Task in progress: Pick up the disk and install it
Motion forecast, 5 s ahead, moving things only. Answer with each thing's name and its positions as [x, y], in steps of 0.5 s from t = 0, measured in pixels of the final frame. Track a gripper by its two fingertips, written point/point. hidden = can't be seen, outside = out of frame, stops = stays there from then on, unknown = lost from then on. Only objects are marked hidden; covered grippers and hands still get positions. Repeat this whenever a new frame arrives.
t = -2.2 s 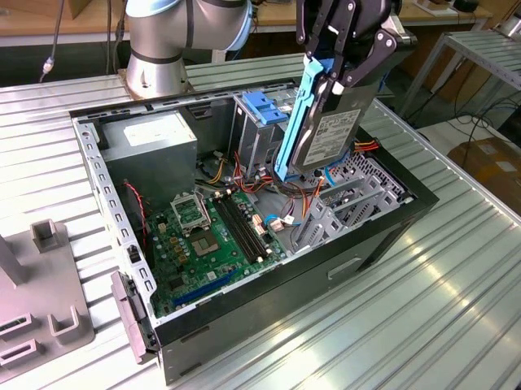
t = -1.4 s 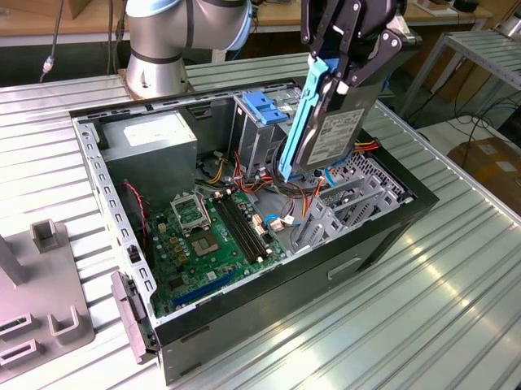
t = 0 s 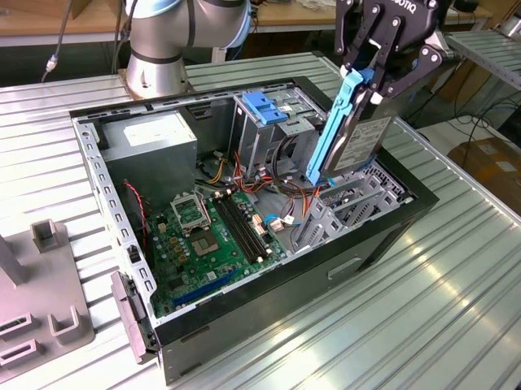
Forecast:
hard disk in blue caddy: [360, 126] [367, 131] [373, 137] [376, 142] [375, 149] [374, 152] [373, 154] [372, 156] [371, 158] [369, 160] [368, 164]
gripper: [347, 101]/[362, 115] [357, 103]/[373, 117] [363, 109]/[379, 123] [363, 117]/[378, 131] [363, 125]/[378, 139] [363, 127]/[377, 141] [363, 130]/[377, 144] [362, 132]/[377, 146] [361, 134]/[376, 147] [360, 135]/[375, 149] [358, 140]/[372, 154]

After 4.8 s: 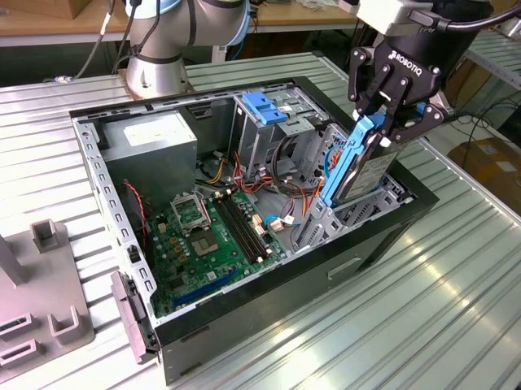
hard disk in blue caddy: [369, 162] [366, 167] [362, 174] [359, 179] [355, 184] [353, 187] [346, 197] [336, 212] stops
gripper: [358, 138]/[373, 152] [356, 144]/[369, 158] [351, 152]/[365, 165] [349, 157]/[362, 170] [346, 163]/[359, 176] [343, 167]/[356, 181] [343, 167]/[356, 181] [349, 174]/[349, 175] [349, 175]/[349, 175] [352, 175]/[352, 175] [357, 174]/[358, 175]

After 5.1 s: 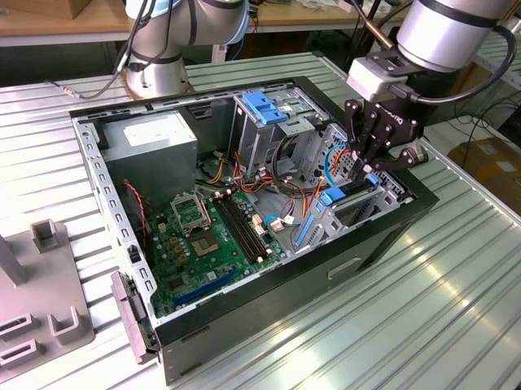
gripper: [358, 175]/[358, 175] [357, 179]/[357, 180] [355, 182]/[356, 183] [354, 185]/[354, 185] [353, 187]/[353, 187] [352, 189]/[352, 189] [354, 186]/[354, 186] [355, 183]/[356, 183] stops

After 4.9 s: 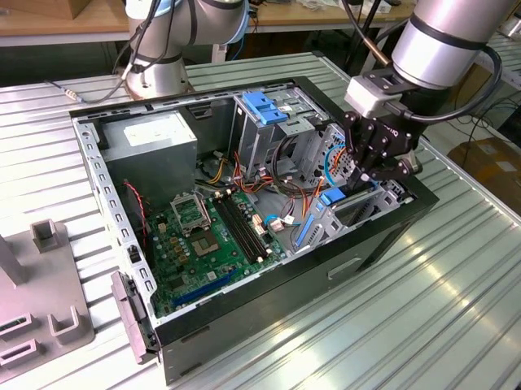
gripper: [356, 182]/[356, 183] [359, 178]/[359, 178] [363, 172]/[363, 172] [371, 169]/[371, 169] [378, 165]/[379, 165] [379, 164]/[379, 165] [383, 160]/[383, 160] [388, 154]/[388, 154] [389, 153]/[389, 154] [393, 152]/[393, 152] [394, 151]/[394, 151]

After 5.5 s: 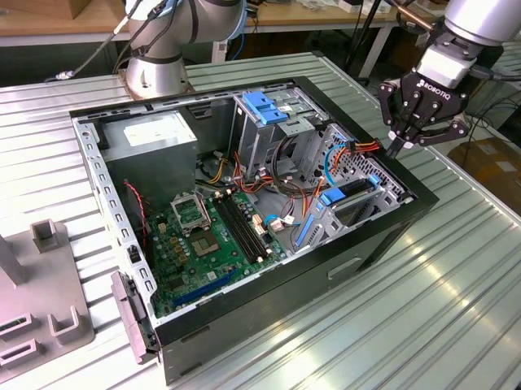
gripper: [392, 152]/[392, 152] [391, 152]/[392, 152] [391, 152]/[391, 152] [390, 151]/[390, 151] [387, 149]/[392, 151] [385, 147]/[395, 152] [382, 146]/[396, 152] [381, 147]/[395, 152] [379, 146]/[394, 151] [379, 141]/[393, 146] [376, 137]/[389, 141]

